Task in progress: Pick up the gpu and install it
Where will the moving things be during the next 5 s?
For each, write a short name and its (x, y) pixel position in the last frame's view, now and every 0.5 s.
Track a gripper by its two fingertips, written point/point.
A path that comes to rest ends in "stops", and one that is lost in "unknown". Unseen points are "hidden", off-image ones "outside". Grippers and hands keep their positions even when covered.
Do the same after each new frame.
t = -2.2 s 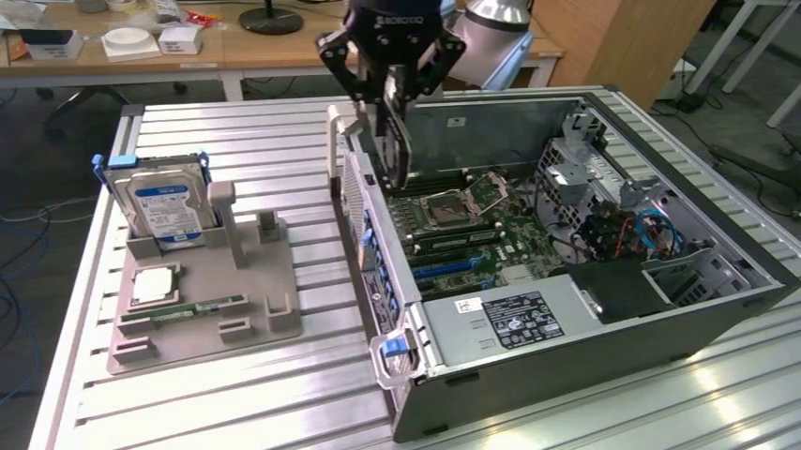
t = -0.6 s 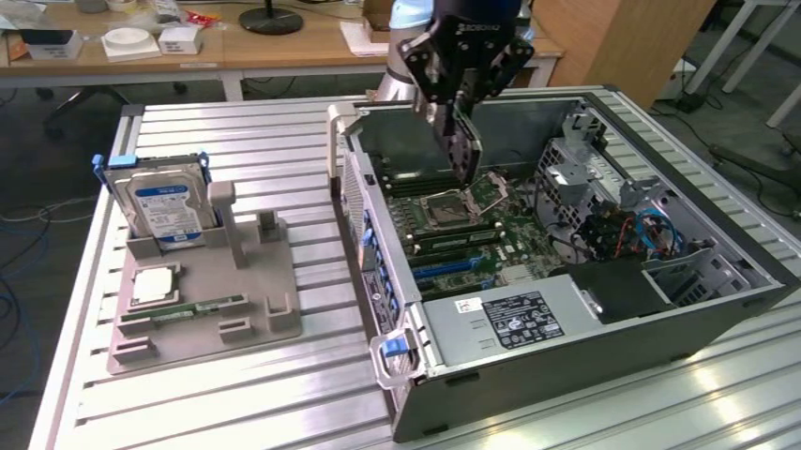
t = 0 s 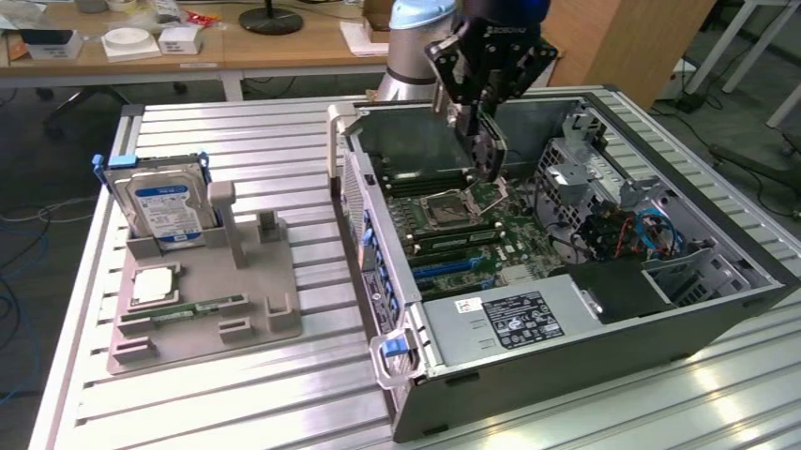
graphics card: (479, 132) (496, 132) (512, 131) (527, 130) (536, 129) (546, 129) (549, 129) (548, 129) stops
gripper: (478, 131)/(465, 133) (496, 131)/(483, 133) (513, 130)/(501, 132) (530, 130)/(518, 131) (546, 129)/(534, 131) stops

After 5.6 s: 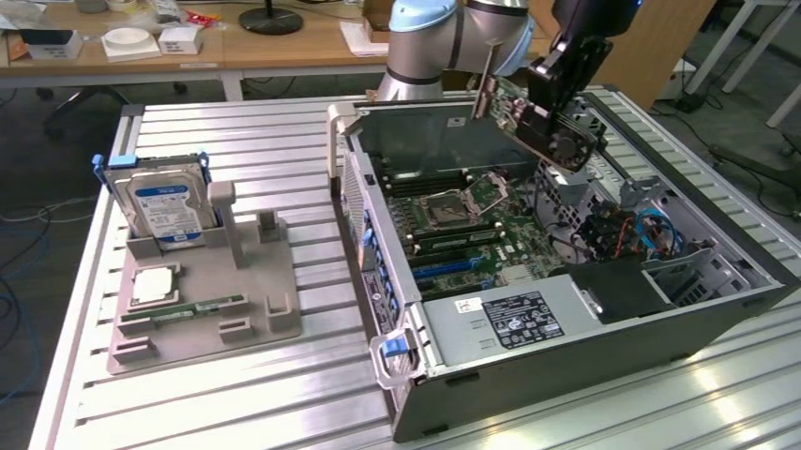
graphics card: (539, 126) (537, 126) (535, 126) (533, 125) (531, 125) (529, 125) (527, 126) (526, 128) (524, 129) (522, 133) (519, 138)
gripper: (546, 127)/(538, 132) (545, 127)/(538, 132) (543, 127)/(538, 133) (542, 127)/(538, 134) (541, 127)/(538, 134) (539, 127)/(538, 135) (538, 128)/(538, 135) (537, 128)/(538, 136) (536, 129)/(538, 137) (533, 133)/(536, 141) (531, 138)/(534, 146)

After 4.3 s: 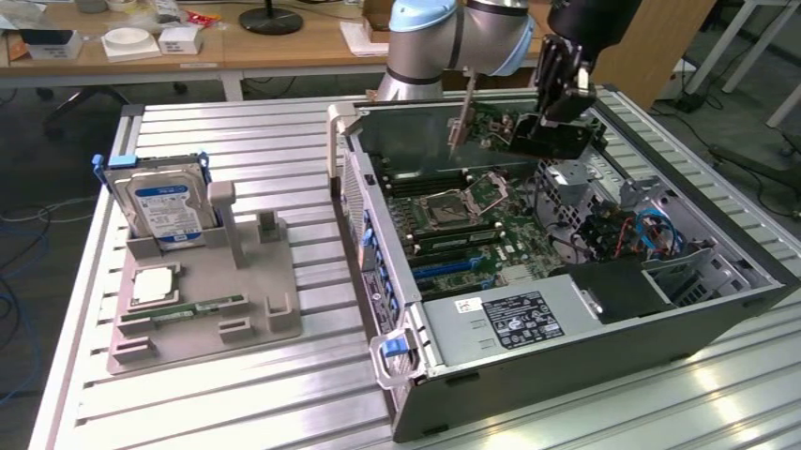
graphics card: (523, 131) (520, 136) (518, 140) (517, 145) (516, 148) (517, 150) (514, 155) (511, 161) (509, 171) (506, 181) (502, 187)
gripper: (535, 131)/(537, 140) (532, 136)/(535, 144) (529, 140)/(533, 148) (527, 144)/(532, 152) (526, 147)/(531, 155) (529, 147)/(535, 156) (526, 151)/(532, 159) (523, 156)/(529, 164) (524, 165)/(529, 174) (525, 174)/(531, 183) (513, 184)/(518, 193)

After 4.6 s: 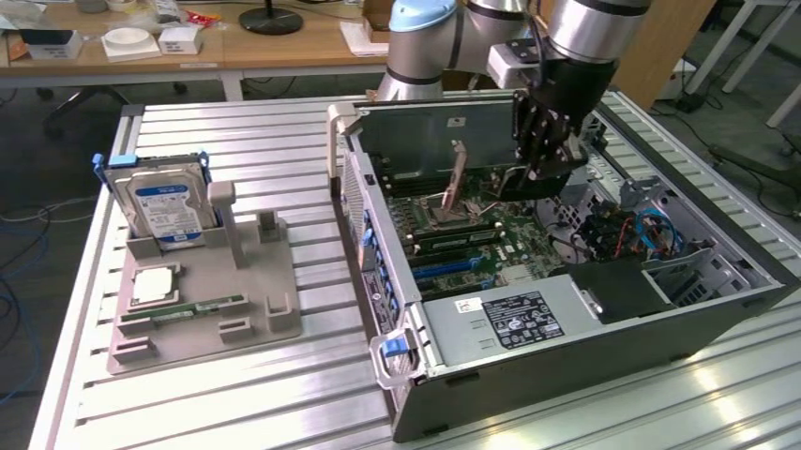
graphics card: (506, 183) (501, 188) (495, 194) (490, 199) (485, 205) (479, 209) (473, 212) (468, 215) (462, 220) (458, 223) (456, 226)
gripper: (524, 175)/(530, 184) (510, 185)/(515, 194) (499, 190)/(504, 199) (499, 195)/(504, 204) (500, 201)/(505, 211) (492, 205)/(497, 215) (483, 210)/(488, 220) (481, 215)/(486, 225) (475, 220)/(480, 229) (469, 224)/(474, 233) (468, 228)/(473, 238)

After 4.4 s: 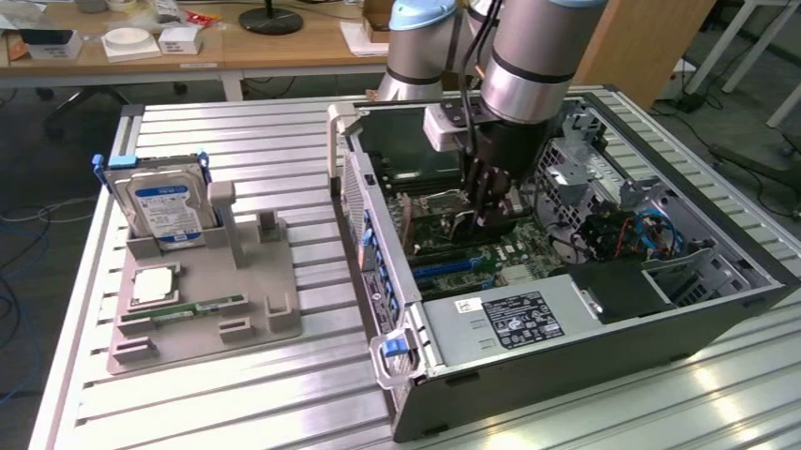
graphics card: (458, 222) (457, 226) (455, 229) (453, 232) (452, 235) (450, 237) (449, 239) (448, 241) stops
gripper: (470, 223)/(475, 232) (468, 228)/(473, 237) (464, 230)/(469, 240) (464, 233)/(469, 242) (462, 235)/(467, 244) (461, 237)/(466, 247) (459, 238)/(464, 248) (458, 240)/(463, 250) stops

